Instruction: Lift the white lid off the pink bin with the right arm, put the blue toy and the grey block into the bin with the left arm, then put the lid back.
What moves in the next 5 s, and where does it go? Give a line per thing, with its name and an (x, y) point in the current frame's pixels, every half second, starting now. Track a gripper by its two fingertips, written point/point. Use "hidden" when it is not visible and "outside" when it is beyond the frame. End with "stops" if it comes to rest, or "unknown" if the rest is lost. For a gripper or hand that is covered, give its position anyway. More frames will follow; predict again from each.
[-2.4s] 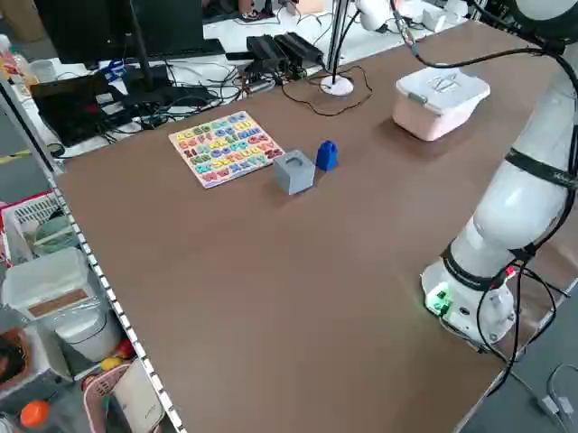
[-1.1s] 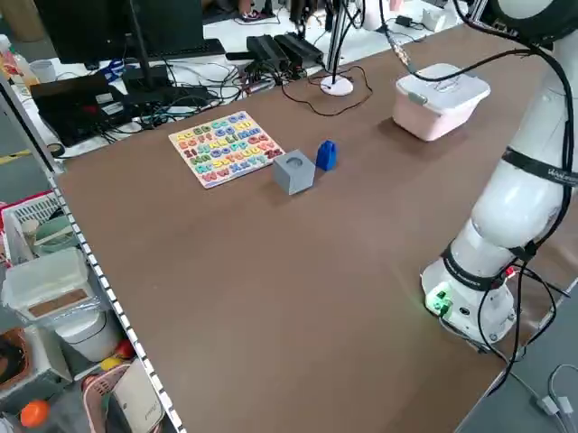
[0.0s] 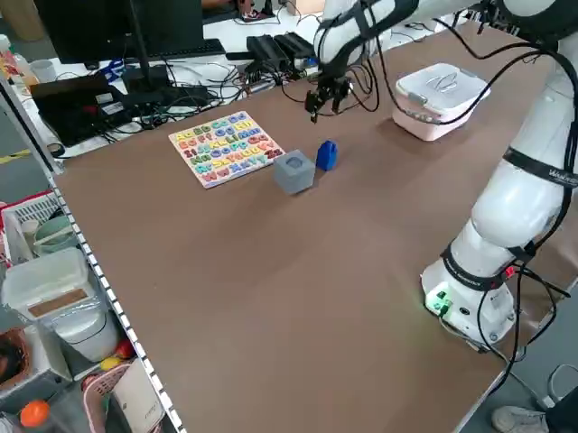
white lid: (443, 88) (443, 88) (443, 88) (443, 88) (443, 88) (449, 75) (459, 54) (470, 33) hidden hidden hidden
blue toy: (327, 155) (327, 155) (327, 154) (325, 148) (323, 141) (334, 120) (354, 88) (373, 57) (405, 65) (424, 69) hidden
left gripper: (313, 122)/(336, 113) (318, 136)/(339, 127) (321, 146)/(340, 137) (320, 142)/(336, 135) (318, 138)/(331, 132) (331, 117)/(342, 112) (352, 85)/(361, 80) (373, 52)/(381, 48) (407, 60)/(414, 55) (420, 64)/(426, 59) (401, 64)/(407, 58)
right gripper: (453, 26)/(480, 33) (443, 48)/(469, 55) (435, 67)/(459, 74) (439, 73)/(455, 78) (443, 79)/(451, 81) (450, 68)/(456, 70) (460, 47)/(466, 49) (471, 25)/(476, 27) outside outside outside

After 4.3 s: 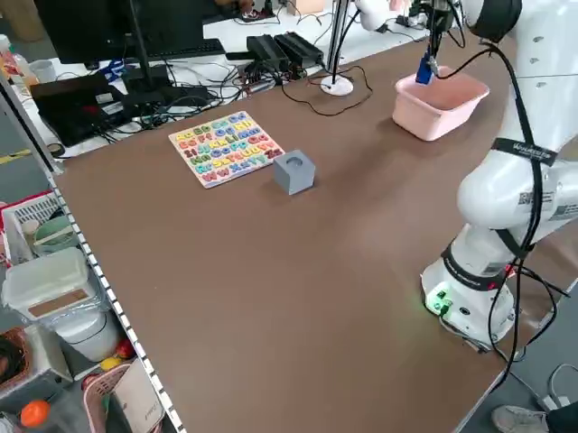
grey block: (294, 172) (294, 172) (294, 172) (294, 172) (294, 172) (294, 173) (293, 174) (304, 153) (323, 117) (341, 80) (370, 83)
left gripper: (427, 64)/(433, 60) (409, 64)/(415, 58) (390, 65)/(396, 57) (372, 65)/(377, 56) (322, 102)/(336, 93) (292, 134)/(310, 125) (291, 156)/(306, 149) (303, 143)/(315, 137) (323, 106)/(334, 100) (343, 69)/(352, 63) (373, 71)/(381, 65)

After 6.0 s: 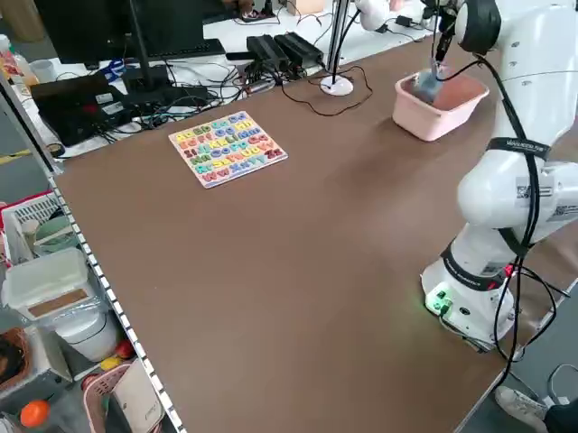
white lid: hidden hidden hidden (448, 32) (446, 59) (443, 72) (441, 81) (441, 86) stops
grey block: (427, 88) (427, 95) (427, 103) (427, 109) (427, 109) hidden hidden hidden hidden hidden hidden
left gripper: (432, 75)/(439, 69) (399, 58)/(408, 51) (366, 41)/(378, 34) (336, 26)/(352, 18) (321, 19)/(345, 11) outside outside outside outside outside outside
right gripper: outside outside outside (448, 23)/(454, 25) (445, 51)/(450, 53) (443, 64)/(448, 66) (441, 73)/(447, 75) (439, 78)/(450, 81) (441, 69)/(459, 73) (446, 51)/(469, 56) (450, 36)/(477, 42)

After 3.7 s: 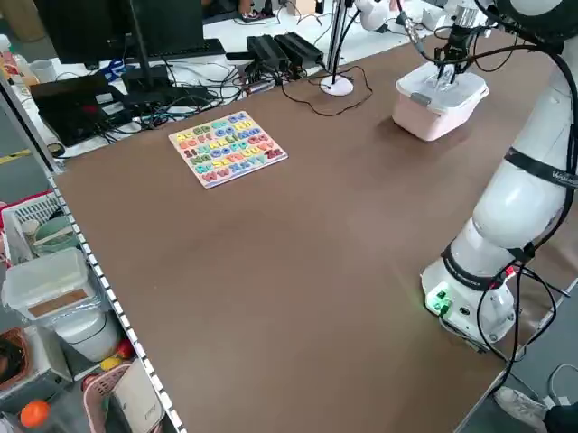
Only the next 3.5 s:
right gripper: (438, 79)/(452, 83) (443, 61)/(463, 66) (448, 43)/(473, 49) outside outside outside outside outside

